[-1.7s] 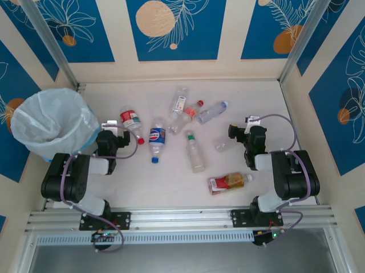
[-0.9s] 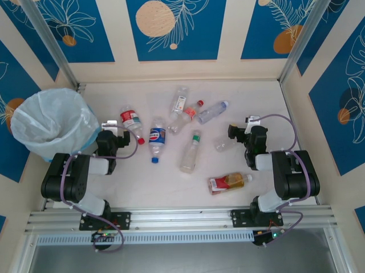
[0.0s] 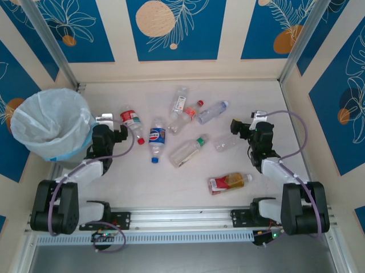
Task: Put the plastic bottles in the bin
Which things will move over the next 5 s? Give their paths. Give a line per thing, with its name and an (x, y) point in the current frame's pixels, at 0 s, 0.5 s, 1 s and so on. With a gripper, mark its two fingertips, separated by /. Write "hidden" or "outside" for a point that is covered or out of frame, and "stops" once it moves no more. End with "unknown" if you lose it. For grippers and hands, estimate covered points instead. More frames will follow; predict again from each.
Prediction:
clear bottle with white cap: (233, 140) (233, 140) (233, 140) (233, 140) (233, 140) (232, 140) (225, 137) (207, 136) (195, 133) (191, 125) (191, 123)
robot's left gripper: (101, 125)/(122, 124) (112, 125)/(132, 119) (123, 138)/(141, 132) (123, 139)/(142, 133) (127, 137)/(145, 133) (130, 138)/(147, 134) (139, 136)/(155, 134) (171, 128)/(183, 132) (185, 129)/(196, 139) (189, 131)/(195, 136) (189, 128)/(195, 133)
robot's right gripper: (237, 120)/(256, 122) (241, 120)/(258, 130) (237, 130)/(251, 144) (242, 124)/(253, 140) (242, 129)/(249, 139) (239, 129)/(246, 140) (239, 128)/(244, 136) (209, 116)/(217, 121) (191, 110)/(199, 114) (190, 108)/(198, 112) (188, 109)/(206, 115)

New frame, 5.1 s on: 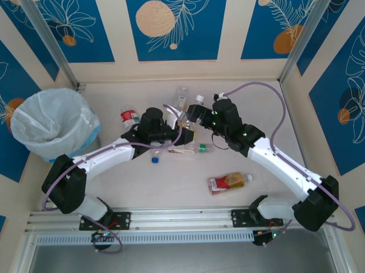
clear bottle with white cap: (190, 122) (164, 110) (114, 89) (68, 81) (52, 94) hidden hidden (56, 133) stops
robot's left gripper: (189, 128)/(195, 133) (170, 123)/(179, 125) (115, 96)/(126, 96) (66, 91)/(79, 88) (45, 107)/(58, 101) (42, 115)/(65, 102) (59, 109)/(81, 97) (103, 98)/(124, 95) (129, 113)/(147, 115) stops
robot's right gripper: (191, 110)/(209, 116) (202, 116)/(222, 118) (199, 116)/(219, 117) (196, 116)/(216, 117) (196, 116)/(215, 117) (196, 116)/(215, 117) (200, 116)/(219, 119) (212, 122)/(231, 130) (219, 139)/(238, 148) (233, 155)/(247, 173) (244, 168)/(251, 185)

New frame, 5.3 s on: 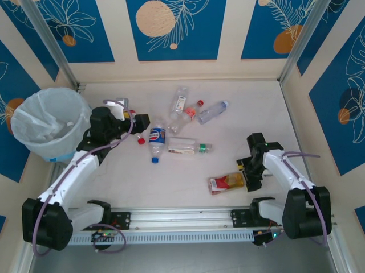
bottle with gold and red label: (229, 183) (229, 183) (226, 180) (224, 178) (217, 173) (207, 165) (198, 156) (192, 147) (190, 140) (190, 139) (190, 138)
robot's left gripper: (132, 115)/(149, 116) (147, 120)/(162, 120) (153, 123)/(169, 124) (153, 121)/(169, 122) (156, 119)/(172, 120) (165, 119)/(179, 126) (176, 129)/(187, 137) (186, 135)/(193, 145) (189, 138)/(196, 149) (189, 141)/(194, 151) (190, 143)/(194, 150)
robot's right gripper: (241, 170)/(247, 187) (240, 174)/(246, 187) (241, 175)/(244, 182) (240, 172)/(242, 178) (235, 159)/(238, 165) (217, 141)/(223, 145) (202, 134)/(207, 137) (199, 124)/(204, 127) (197, 118)/(203, 122) stops

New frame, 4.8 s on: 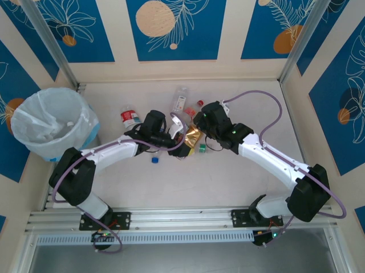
bottle with gold and red label: (190, 138) (190, 136) (182, 129) (155, 112) (128, 102) (96, 93) (64, 88) (55, 96) hidden hidden hidden
robot's left gripper: (189, 143)/(193, 150) (190, 142)/(194, 149) (181, 131)/(187, 137) (151, 116)/(162, 120) (124, 109)/(138, 111) (88, 102)/(104, 100) (57, 94)/(74, 90) (53, 107)/(70, 101) (55, 108)/(75, 99) (57, 106)/(80, 95) (80, 100)/(103, 94)
robot's right gripper: (199, 117)/(204, 121) (196, 114)/(208, 122) (198, 110)/(219, 118) (193, 117)/(212, 119) (183, 118)/(202, 117) (181, 119)/(200, 118) (184, 119)/(203, 118) (187, 121)/(206, 120) stops

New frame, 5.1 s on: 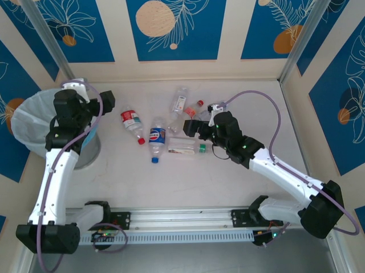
clear bottle with green neck band: (188, 146) (188, 146) (188, 146) (188, 146) (188, 146) (187, 145) (187, 144) (183, 146) (180, 146) (168, 139) (160, 138)
robot's left gripper: (86, 99)/(109, 94) (121, 112)/(140, 113) (130, 126)/(147, 129) (127, 128)/(146, 129) (124, 127)/(142, 124) (117, 130)/(136, 125) (117, 131)/(136, 127) (118, 131)/(137, 127) (124, 131)/(142, 126) (139, 131)/(153, 125) (141, 130)/(154, 121)
robot's right gripper: (186, 123)/(205, 123) (187, 128)/(206, 130) (198, 132)/(217, 137) (196, 143)/(208, 134) (203, 149)/(207, 137) (203, 150)/(205, 140) (200, 152)/(201, 142) (195, 153)/(196, 146) (192, 154)/(193, 148) (178, 151)/(181, 145) (170, 152)/(175, 146)

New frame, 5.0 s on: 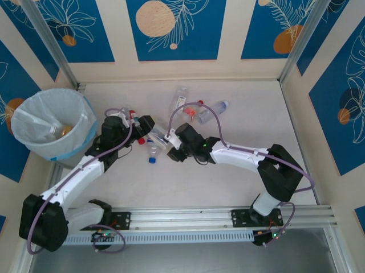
clear bottle with green neck band: (160, 138) (167, 127) (155, 135) (150, 137) (151, 137) (139, 121) (124, 102) (88, 81) (72, 89) (65, 96) hidden
robot's left gripper: (141, 130)/(154, 121) (138, 135)/(152, 126) (141, 134)/(155, 127) (143, 129)/(151, 125) (143, 127)/(151, 123) (141, 123)/(149, 119) (130, 104)/(140, 101) (71, 69)/(86, 66) (49, 81)/(64, 79) (45, 107)/(61, 102) (43, 111)/(68, 102)
robot's right gripper: (170, 152)/(175, 146) (173, 143)/(178, 137) (163, 145)/(167, 139) (155, 150)/(159, 144) (154, 154)/(163, 141) (168, 155)/(177, 137) (190, 127)/(206, 122) (196, 126)/(212, 127) (200, 125)/(217, 126) (202, 128)/(219, 129) (203, 128)/(220, 130)

